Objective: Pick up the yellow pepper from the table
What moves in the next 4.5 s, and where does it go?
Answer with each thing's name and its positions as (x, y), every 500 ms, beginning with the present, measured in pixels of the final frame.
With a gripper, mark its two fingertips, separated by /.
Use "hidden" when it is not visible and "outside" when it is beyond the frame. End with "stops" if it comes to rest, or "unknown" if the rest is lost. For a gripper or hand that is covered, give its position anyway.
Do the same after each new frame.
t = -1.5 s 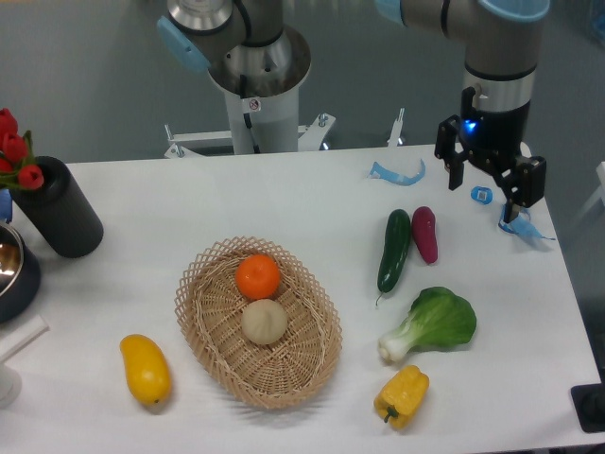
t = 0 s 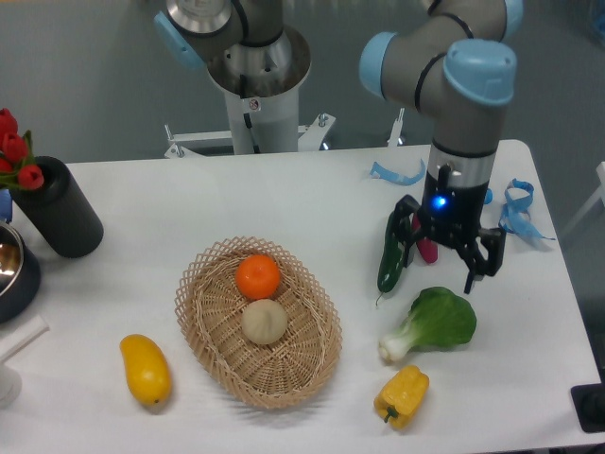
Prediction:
yellow bell pepper: (402, 396) (402, 396) (402, 396) (402, 396) (402, 396) (401, 397) (407, 392) (439, 369) (431, 283) (421, 232)
gripper: (465, 281)/(409, 256) (454, 358)/(398, 333) (441, 386)/(388, 359) (439, 396)/(388, 366) (428, 401)/(380, 371) (421, 401)/(384, 377) (416, 399)/(400, 390) (454, 371)/(436, 363) (447, 281)/(431, 270) (435, 229)/(420, 218)

